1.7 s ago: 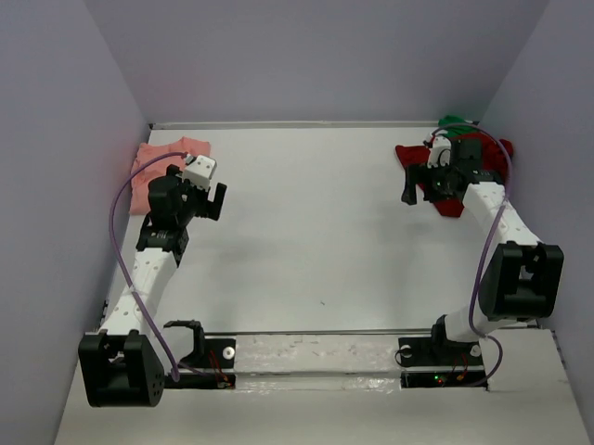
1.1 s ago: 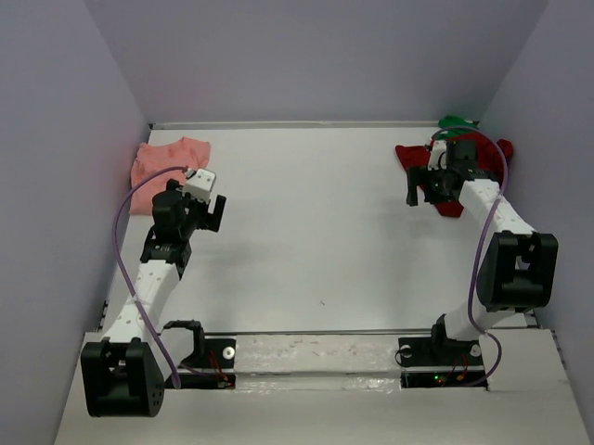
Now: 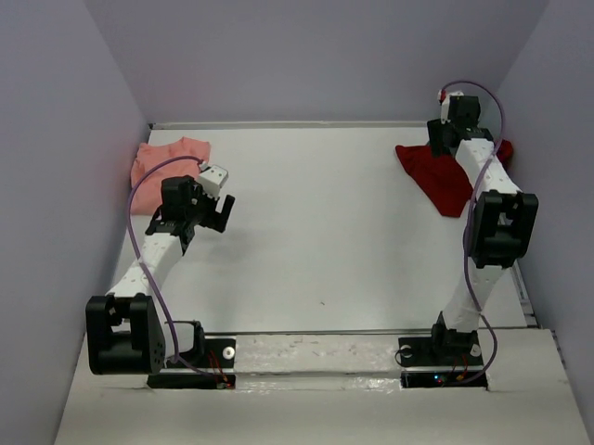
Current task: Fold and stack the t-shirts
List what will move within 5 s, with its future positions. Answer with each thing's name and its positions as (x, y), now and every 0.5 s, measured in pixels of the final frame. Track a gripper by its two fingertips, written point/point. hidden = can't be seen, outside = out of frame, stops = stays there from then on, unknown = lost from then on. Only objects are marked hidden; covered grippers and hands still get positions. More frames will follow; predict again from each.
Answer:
red t-shirt: (455, 169) (455, 169) (452, 169) (447, 170) (398, 185) (337, 216) (299, 243) (299, 243) (299, 243) (295, 240) (291, 236)
right gripper: (435, 156)/(453, 154) (436, 172)/(446, 172) (439, 172)/(445, 172) (444, 161)/(448, 162) (394, 167)/(398, 169) (334, 191)/(344, 187) (326, 215)/(346, 202) (344, 218)/(362, 203) (335, 231)/(352, 216) (329, 226)/(348, 208) (319, 217)/(341, 197)

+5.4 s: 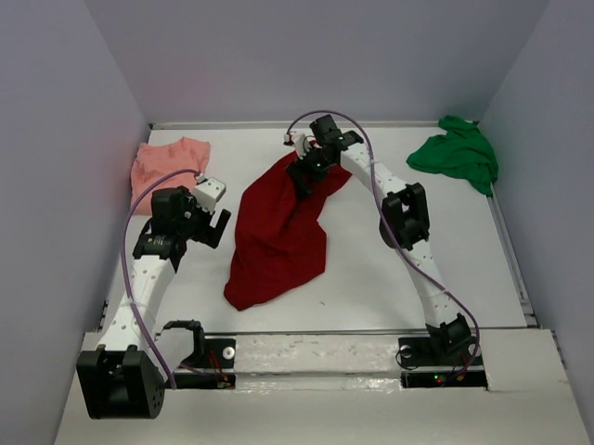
red t-shirt: (283, 225) (283, 225) (283, 225) (283, 225) (283, 225) (283, 225) (283, 225) (283, 225) (283, 225) (281, 218) (275, 213)
left gripper: (227, 210)/(184, 188) (230, 196)/(187, 173) (248, 154)/(211, 132) (274, 135)/(242, 115) (307, 165)/(285, 152) (310, 165)/(294, 157) (315, 166)/(301, 160) (317, 165)/(302, 158) (310, 164)/(305, 162) (296, 140)/(292, 138) (283, 139)/(280, 137)
right gripper: (301, 197)/(321, 181) (361, 157)/(381, 146) (421, 212)/(443, 205) (429, 215)/(450, 210) (432, 216)/(453, 210) (431, 218)/(451, 212) (427, 222)/(447, 216) (420, 224)/(443, 217) (413, 224)/(438, 216) (386, 232)/(408, 221) (351, 241)/(367, 228)

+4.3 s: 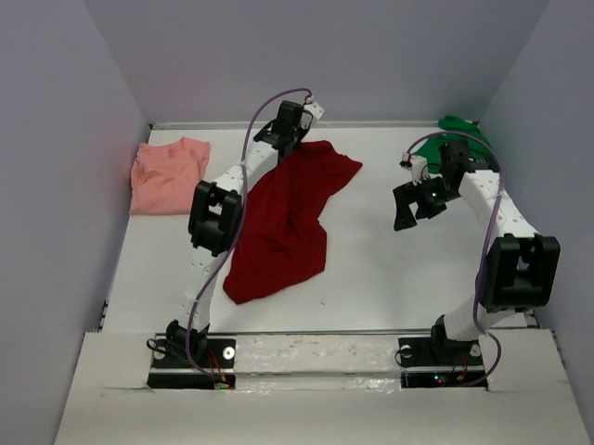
red t-shirt: (283, 220) (277, 215) (271, 210) (267, 210) (265, 213) (270, 209) (297, 213) (313, 212) (306, 214) (302, 215) (302, 215)
left gripper: (301, 141)/(297, 139) (288, 139)/(285, 138) (276, 138)/(272, 136) (268, 137)/(265, 135) (266, 139)/(263, 137) (266, 133)/(262, 131) (259, 158)/(256, 156) (262, 209)/(257, 205) (271, 205)/(248, 184) (274, 196)/(238, 164) (267, 185)/(228, 156)
right gripper: (400, 229)/(424, 218) (365, 237)/(384, 225) (330, 246)/(343, 233) (312, 251)/(322, 238) (310, 251)/(315, 246) (323, 231)/(327, 229) (357, 199)/(360, 198) (360, 170)/(364, 169) (361, 176)/(375, 169) (370, 197)/(390, 184) (389, 236)/(411, 221)

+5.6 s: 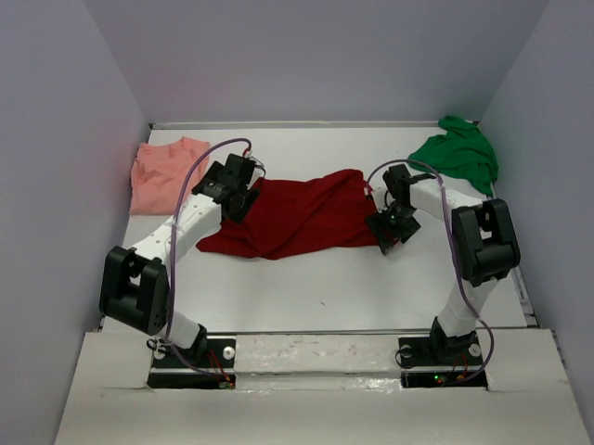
red t-shirt: (302, 215) (303, 215) (308, 213) (317, 212) (318, 212) (318, 212) (319, 212) (321, 211) (326, 201) (335, 191) (315, 197)
left gripper: (257, 191)/(217, 163) (254, 192)/(214, 164) (257, 203)/(218, 175) (268, 225)/(231, 202) (274, 244)/(237, 226) (274, 259)/(239, 241) (269, 264)/(242, 254) (259, 254)/(252, 252) (250, 195)/(246, 194) (210, 160)/(207, 158) (175, 156)/(171, 154)
right gripper: (385, 253)/(407, 241) (395, 242)/(400, 240) (404, 228)/(408, 226) (411, 199)/(415, 198) (412, 196)/(416, 195) (411, 198)/(415, 197) (410, 203)/(414, 202) (409, 204)/(413, 203) (421, 172)/(425, 172) (440, 166)/(444, 166) (458, 168)/(462, 168)

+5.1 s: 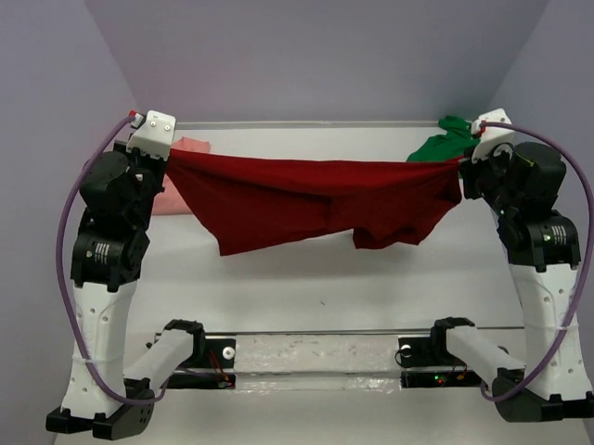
red t-shirt: (312, 198) (312, 204) (321, 204) (345, 228) (339, 220) (333, 213) stops
left gripper: (170, 156)/(166, 154) (146, 149)/(142, 147) (155, 159)/(151, 157) (179, 189)/(175, 187) (223, 160)/(204, 152) (267, 131)/(234, 117) (262, 139)/(217, 117) (259, 179)/(220, 158) (258, 192)/(222, 170) (259, 197)/(222, 174) (261, 206)/(225, 183)
right gripper: (460, 168)/(464, 168) (478, 158)/(482, 158) (483, 160)/(486, 160) (483, 166)/(486, 166) (444, 168)/(456, 165) (406, 169)/(425, 164) (412, 182)/(432, 177) (426, 208)/(442, 203) (429, 215)/(442, 210) (430, 216)/(441, 212) (431, 216)/(438, 214)

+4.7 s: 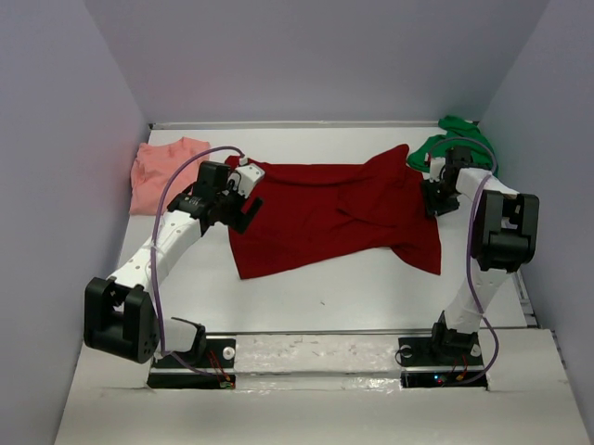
red t-shirt: (332, 211) (332, 211) (332, 211) (332, 211) (333, 211) (334, 210) (335, 208) (340, 204) (333, 188) (329, 179) (333, 213)
left gripper: (259, 199)/(223, 176) (262, 211)/(226, 187) (263, 237)/(227, 214) (270, 251)/(234, 230) (274, 260)/(241, 243) (266, 255)/(244, 244) (257, 251)/(247, 245) (254, 230)/(250, 229) (249, 195)/(245, 193) (231, 183)/(227, 181) (212, 205)/(208, 203)
right gripper: (431, 217)/(440, 213) (431, 216)/(436, 214) (431, 216)/(435, 214) (430, 217)/(434, 215) (430, 217)/(433, 215) (429, 217)/(433, 215) (429, 218)/(433, 216) (433, 205)/(436, 204) (436, 170)/(439, 169) (440, 156)/(443, 155) (448, 190)/(451, 189)

